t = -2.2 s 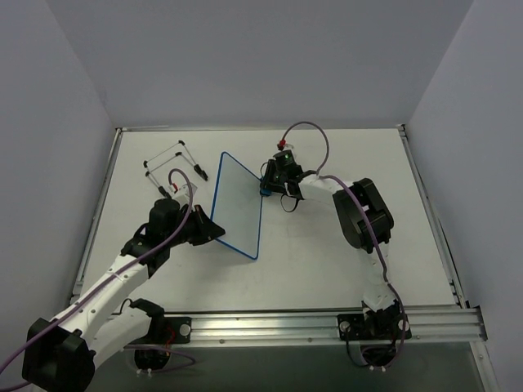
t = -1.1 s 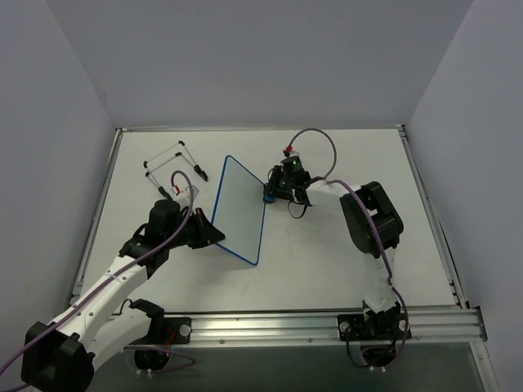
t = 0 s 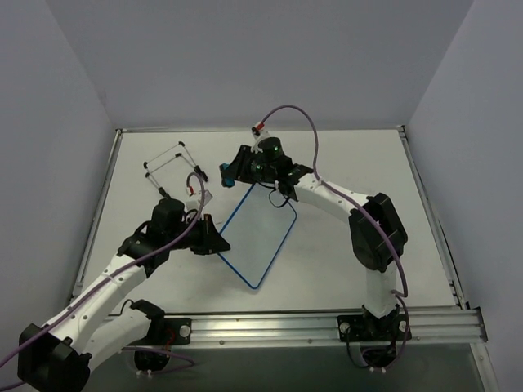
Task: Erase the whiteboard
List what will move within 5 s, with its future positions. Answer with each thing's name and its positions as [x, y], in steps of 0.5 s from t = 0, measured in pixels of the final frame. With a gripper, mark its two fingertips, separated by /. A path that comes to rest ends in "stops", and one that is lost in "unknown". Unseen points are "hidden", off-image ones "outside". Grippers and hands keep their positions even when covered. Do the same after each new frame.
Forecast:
blue-framed whiteboard: [256, 231] [248, 221] [233, 204] [214, 215] [214, 210] [219, 194] [205, 163] [185, 147] [175, 156] [171, 157] [169, 153]
blue bone-shaped eraser: [226, 176] [306, 147] [339, 202] [335, 216] stops
robot's left gripper: [229, 244]/[229, 244] [221, 232]/[222, 233] [207, 221]/[208, 221] [199, 198]/[200, 199] [197, 189]/[198, 190] [197, 186]/[197, 186] [182, 146]/[183, 146] [152, 134]/[152, 135] [143, 142]/[144, 142] [140, 144]/[140, 144] [138, 140]/[138, 140]
robot's right gripper: [224, 171]/[229, 172] [304, 144]/[310, 146] [339, 199]/[346, 200] [335, 215]/[341, 216] [325, 214]/[351, 219] [333, 195]/[362, 202] [331, 188]/[361, 195] [315, 193]/[346, 195] [310, 195]/[341, 196] stops

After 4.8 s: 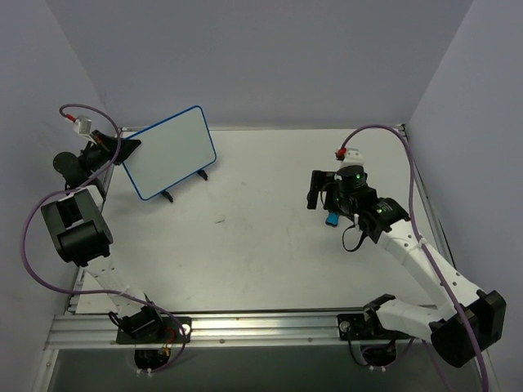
blue-framed whiteboard: [169, 153] [169, 155] [169, 156] [170, 156] [169, 157] [168, 159] [168, 161] [166, 161] [165, 163] stops
robot's left gripper: [138, 139]/[138, 140] [138, 143]/[138, 143] [137, 143]/[138, 143] [139, 146]/[139, 146] [137, 150]/[137, 150] [135, 153]/[135, 153] [136, 155]/[136, 155] [131, 153]/[134, 156] [128, 155]/[134, 158] [129, 160]/[136, 162] [128, 160]/[137, 163]
robot's right gripper: [309, 197]/[340, 197] [307, 198]/[338, 198] [304, 200]/[335, 200] [302, 202]/[333, 201] [300, 203]/[331, 201] [298, 204]/[329, 201] [296, 204]/[327, 201] [295, 205]/[327, 201] [295, 205]/[326, 202] [297, 203]/[329, 200] [299, 202]/[331, 200]

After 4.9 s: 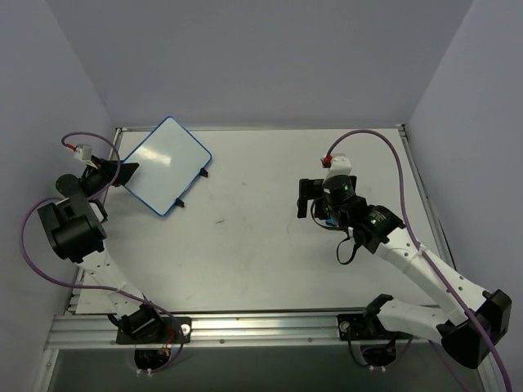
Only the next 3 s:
robot's left gripper: [129, 160]/[137, 163] [126, 159]/[138, 163] [96, 133]/[118, 138] [112, 134]/[144, 127] [107, 207]/[142, 202] [106, 227]/[141, 223] [108, 227]/[143, 223]
robot's right gripper: [299, 202]/[331, 200] [299, 202]/[331, 199] [299, 202]/[331, 199] [314, 192]/[348, 193] [362, 181]/[402, 190] [377, 193]/[417, 202] [374, 196]/[414, 205]

